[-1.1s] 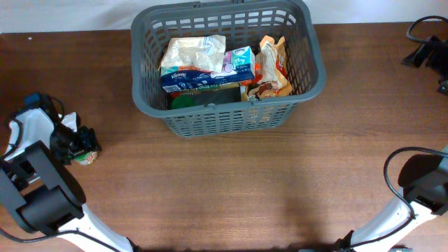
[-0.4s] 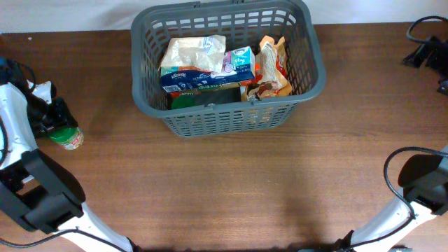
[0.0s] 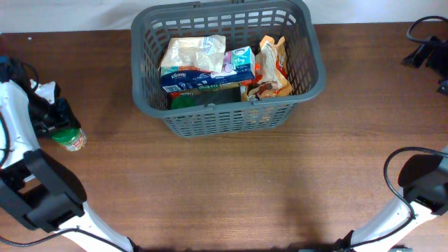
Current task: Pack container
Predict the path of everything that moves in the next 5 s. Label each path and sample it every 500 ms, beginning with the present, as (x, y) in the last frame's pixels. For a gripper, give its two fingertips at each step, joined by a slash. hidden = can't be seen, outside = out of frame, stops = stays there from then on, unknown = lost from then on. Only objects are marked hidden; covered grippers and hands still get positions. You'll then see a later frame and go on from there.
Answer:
small jar with green lid: (70, 138) hidden hidden (203, 88) (190, 96) (180, 98) stops
robot's left gripper: (63, 133)/(78, 127) (55, 61)/(73, 61) (155, 23)/(170, 39) (200, 75)/(207, 88) (191, 88)/(199, 101) (177, 88)/(185, 100) (174, 80)/(192, 106) (170, 55)/(194, 84) outside/(143, 16) (10, 67)/(58, 60) (34, 102)/(74, 93)
robot's right gripper: (407, 63)/(435, 87) (407, 63)/(435, 87) (407, 63)/(435, 87) (407, 63)/(435, 87) (407, 63)/(435, 87) (407, 63)/(435, 87) (407, 63)/(435, 87) (407, 63)/(435, 87) (407, 63)/(435, 87) (407, 63)/(435, 87) (396, 55)/(427, 78)

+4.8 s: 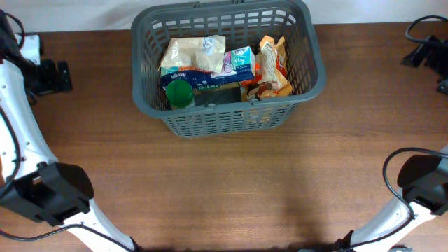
robot's left gripper: (29, 95)/(70, 86) (35, 103)/(75, 95) (35, 103)/(75, 95) (35, 104)/(74, 95) (35, 104)/(74, 95) (35, 104)/(74, 95) (34, 102)/(74, 94) (53, 90)/(111, 96) (118, 137)/(160, 144) (137, 153)/(174, 162) (137, 153)/(174, 162)
robot's right gripper: (405, 62)/(433, 86) (372, 54)/(415, 66) (418, 82)/outside (354, 144)/(396, 150) (341, 154)/(378, 162) stops

